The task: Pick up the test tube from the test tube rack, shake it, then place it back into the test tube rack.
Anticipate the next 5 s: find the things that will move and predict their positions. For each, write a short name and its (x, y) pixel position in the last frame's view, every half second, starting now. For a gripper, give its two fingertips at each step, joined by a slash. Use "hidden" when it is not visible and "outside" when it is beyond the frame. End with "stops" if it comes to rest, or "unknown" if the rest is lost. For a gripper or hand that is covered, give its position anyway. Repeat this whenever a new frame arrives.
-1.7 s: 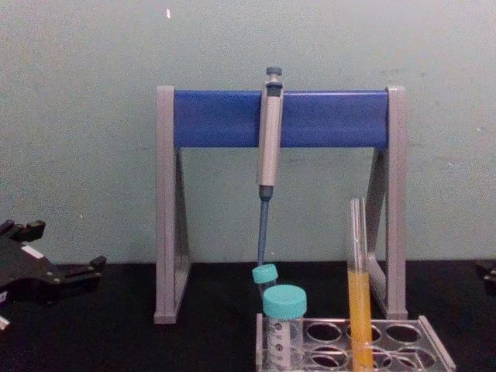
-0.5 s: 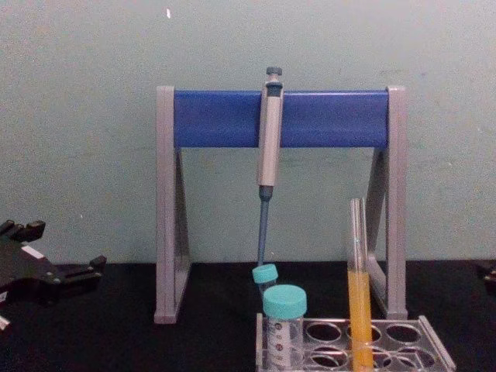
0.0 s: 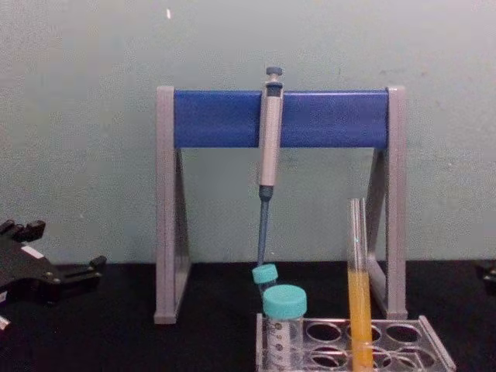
robot's right gripper: (484, 267)/outside (484, 267)/outside (484, 267)/outside (473, 269)/outside (441, 270)/outside (393, 279)/(444, 255) (349, 294)/(401, 271) (322, 285)/(374, 265) (314, 275)/(366, 258) (315, 275)/(366, 258) (325, 271)/(355, 261)

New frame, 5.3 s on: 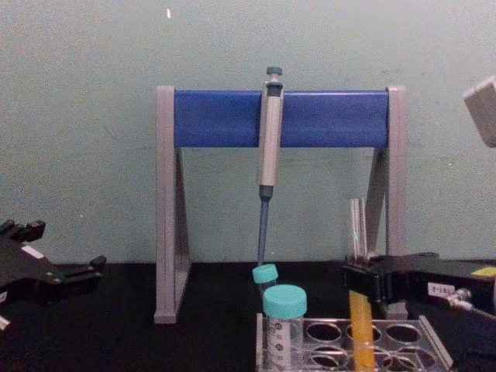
glass test tube with orange liquid: (360, 297) (360, 294) (362, 287) (366, 258) (369, 205) (365, 176) (383, 168) (410, 202) (354, 186) (375, 172) (410, 178)
robot's right gripper: (334, 268)/(349, 263) (336, 268)/(348, 264) (336, 259)/(348, 255) (342, 241)/(355, 235) (349, 185)/(362, 180) (341, 145)/(354, 141) (359, 143)/(372, 139) (383, 174)/(397, 169) (331, 158)/(343, 154) (354, 142)/(368, 140) (386, 149)/(399, 145)

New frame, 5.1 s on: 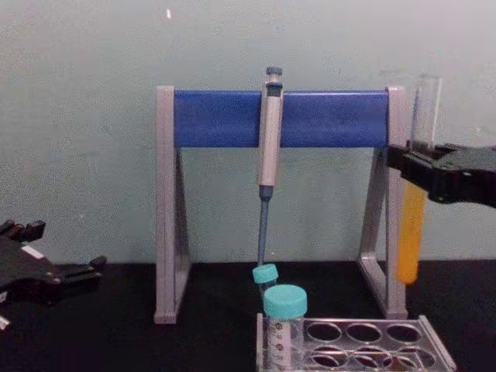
glass test tube with orange liquid: (418, 180) (393, 201) (360, 187) (378, 173) (397, 182) (417, 190) (396, 207) (360, 201) (365, 190) (376, 189) (375, 190)
robot's right gripper: (394, 153)/(407, 149) (372, 183)/(384, 178) (325, 151)/(338, 148) (360, 145)/(374, 142) (364, 148)/(378, 145) (389, 156)/(403, 152) (382, 183)/(395, 177) (323, 173)/(336, 168) (348, 163)/(361, 159) (354, 163)/(368, 159) (353, 164)/(367, 160)

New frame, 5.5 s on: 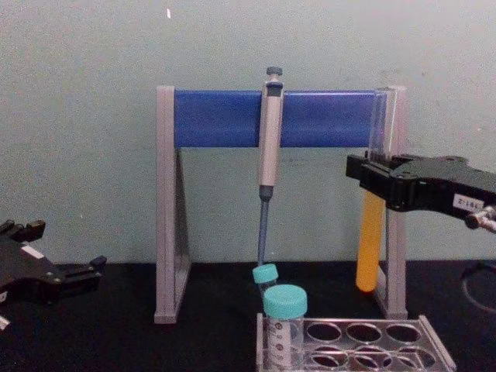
glass test tube with orange liquid: (375, 190) (375, 186) (374, 202) (373, 216) (371, 231) (369, 251) (368, 269) (368, 282) (366, 293) (364, 298) (363, 298)
robot's right gripper: (354, 164)/(367, 160) (353, 159)/(366, 155) (350, 173)/(364, 169) (351, 193)/(364, 188) (349, 204)/(362, 199) (347, 221)/(360, 216) (344, 241)/(357, 236) (345, 253)/(358, 248) (344, 266)/(357, 261) (341, 272)/(354, 267) (341, 272)/(354, 266)

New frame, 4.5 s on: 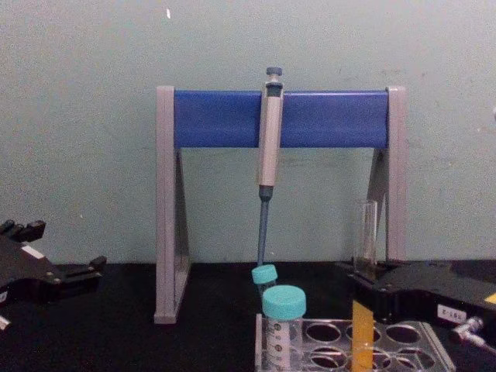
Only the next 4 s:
robot's right gripper: (341, 272)/(354, 267) (341, 272)/(354, 266) (327, 276)/(363, 261) (318, 281)/(373, 258) (359, 262)/(414, 240) (450, 274)/outside (458, 328)/outside (458, 335)/outside (457, 334)/outside

